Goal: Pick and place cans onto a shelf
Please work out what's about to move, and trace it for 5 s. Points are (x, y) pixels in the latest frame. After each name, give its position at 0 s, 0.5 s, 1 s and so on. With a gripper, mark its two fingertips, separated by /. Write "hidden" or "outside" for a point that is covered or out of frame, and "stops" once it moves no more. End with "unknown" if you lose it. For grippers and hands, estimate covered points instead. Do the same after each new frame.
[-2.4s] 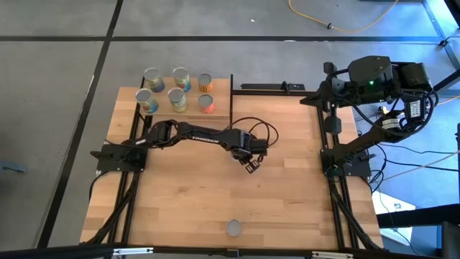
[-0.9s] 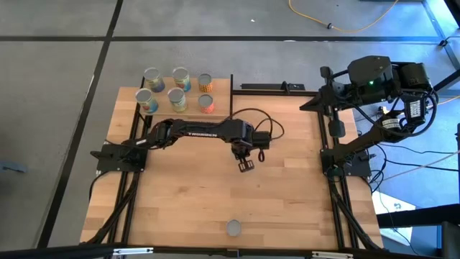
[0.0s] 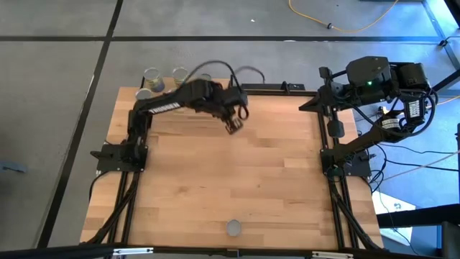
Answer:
robot's left gripper: (231, 114)/(231, 114) (227, 91)/(227, 91) (228, 94)/(228, 94) (227, 93)/(228, 94) (229, 96)/(230, 98) (221, 102)/(221, 102) (220, 99)/(220, 99) (223, 102)/(223, 102) (223, 97)/(223, 97) (225, 98)/(225, 98) (219, 94)/(219, 94)

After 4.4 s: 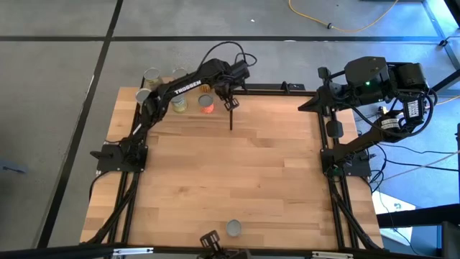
robot's left gripper: (226, 95)/(226, 95) (220, 95)/(220, 95) (221, 92)/(221, 92) (229, 110)/(229, 110) (222, 137)/(222, 137) (211, 160)/(211, 160) (200, 185)/(200, 185) (196, 212)/(196, 212) (192, 217)/(192, 217) (195, 215)/(195, 215) (199, 209)/(199, 209)
robot's right gripper: (298, 110)/(298, 110) (298, 110)/(298, 110) (298, 110)/(298, 110) (297, 111)/(297, 111) (278, 131)/(278, 131) (271, 159)/(271, 159) (265, 186)/(265, 185) (244, 196)/(243, 195) (244, 204)/(243, 200) (242, 213)/(242, 209) (235, 225)/(235, 221)

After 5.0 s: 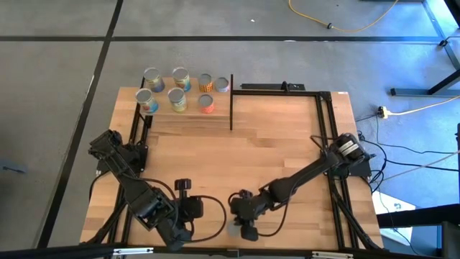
short orange can: (234, 227) (233, 228) (233, 228) (233, 229) hidden hidden hidden (226, 104) stops
robot's left gripper: (199, 209)/(199, 209) (199, 209)/(199, 209) (199, 209)/(199, 209) (199, 209)/(199, 209) (198, 208)/(198, 208) (198, 194)/(198, 194) (194, 160)/(194, 160) (195, 139)/(195, 139) (196, 131)/(196, 131) stops
robot's right gripper: (235, 225)/(235, 221) (237, 222)/(237, 218) (236, 223)/(236, 219) (235, 223)/(235, 222) (233, 209)/(233, 209) (234, 172)/(234, 172) (230, 126)/(230, 126) (226, 98)/(226, 97) (224, 94)/(224, 94) (222, 98)/(222, 98) (225, 98)/(226, 96)

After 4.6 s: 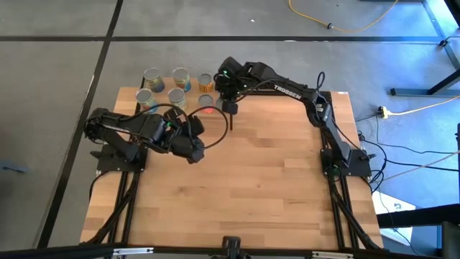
robot's left gripper: (196, 131)/(196, 131) (196, 131)/(196, 131) (196, 132)/(196, 132) (188, 119)/(188, 119) (166, 111)/(166, 111) (150, 124)/(150, 124) (136, 132)/(136, 132) (140, 139)/(140, 139) (151, 145)/(151, 145) (163, 152)/(163, 152) (173, 159)/(173, 159)
robot's right gripper: (223, 98)/(223, 97) (225, 98)/(226, 96) (225, 98)/(226, 96) (234, 90)/(234, 90) (259, 90)/(259, 90) (288, 121)/(288, 121) (290, 142)/(290, 142) (299, 141)/(299, 141) (302, 147)/(302, 146) (304, 151)/(304, 150) (298, 155)/(298, 155)

